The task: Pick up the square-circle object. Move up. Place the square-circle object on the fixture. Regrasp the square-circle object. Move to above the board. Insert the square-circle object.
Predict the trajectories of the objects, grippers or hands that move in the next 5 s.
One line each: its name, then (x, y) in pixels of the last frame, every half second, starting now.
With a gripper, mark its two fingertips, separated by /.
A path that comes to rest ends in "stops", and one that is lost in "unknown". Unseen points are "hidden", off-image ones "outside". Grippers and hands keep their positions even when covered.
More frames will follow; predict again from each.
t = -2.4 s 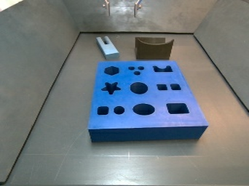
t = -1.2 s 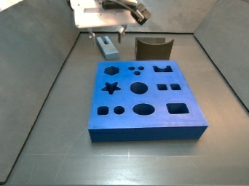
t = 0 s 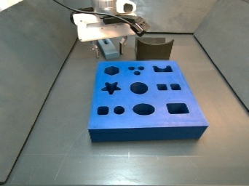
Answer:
light blue square-circle peg: (108, 47) (107, 47) (106, 48) (107, 47) (105, 38) (105, 27) (105, 15) (105, 1) (109, 6) (120, 13) (131, 16)
gripper: (121, 53)/(100, 57) (115, 54)/(106, 56) (113, 54)/(104, 56) (114, 54)/(105, 56) (114, 45)/(104, 47) (114, 35)/(103, 36) (113, 22)/(103, 24) (113, 6)/(101, 8) (116, 14)/(105, 14) (126, 22)/(115, 21) (134, 25)/(123, 24)

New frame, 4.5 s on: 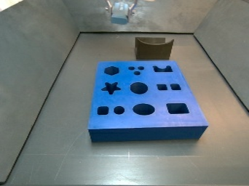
light blue square-circle peg: (120, 13) (131, 16) (146, 10) (155, 6) (155, 9) (155, 15) (154, 32) (154, 41) stops
gripper: (126, 22)/(115, 21) (134, 25)/(123, 24) (154, 16)/(141, 15) (166, 9)/(153, 9) (167, 8)/(154, 8) (166, 10)/(153, 9) (163, 32)/(151, 32) (170, 37)/(144, 36) (175, 15)/(147, 15) (173, 6)/(144, 5) (157, 5)/(127, 4)

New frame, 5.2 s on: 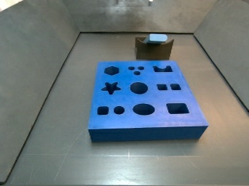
gripper: (150, 5)/(120, 3) (135, 30)/(109, 27) (133, 43)/(112, 35) (130, 45)/(116, 31) (128, 46)/(121, 26) (124, 45)/(123, 22) (122, 46)/(123, 22) (122, 45)/(123, 21) (132, 45)/(131, 21) (140, 45)/(139, 21) (147, 45)/(146, 21)

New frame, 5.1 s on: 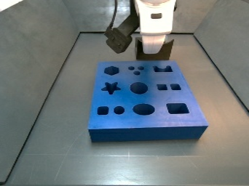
light blue square-circle peg: (154, 43) (154, 43) (154, 42) (156, 40) (154, 31) (147, 14) (144, 3) hidden hidden hidden hidden
gripper: (148, 45)/(146, 21) (152, 46)/(151, 22) (156, 46)/(155, 22) (158, 46)/(157, 22) (158, 37)/(158, 26) (152, 14)/(152, 4) outside outside outside outside outside

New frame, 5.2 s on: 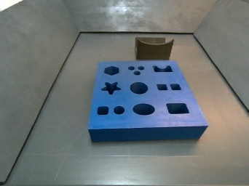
light blue square-circle peg: hidden (110, 1) (115, 2) (120, 5) (122, 9) (120, 16) (116, 28) (114, 49) (112, 75) (113, 78) (107, 77)
gripper: outside outside outside outside outside outside outside (126, 27)/(119, 18) (118, 66)/(118, 53) (119, 68)/(120, 55) (110, 67)/(111, 55)

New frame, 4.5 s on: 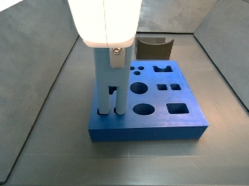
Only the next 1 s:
light blue square-circle peg: (113, 78) (107, 77) (99, 84)
gripper: (119, 68)/(120, 55) (110, 67)/(111, 55) (95, 77)/(97, 64)

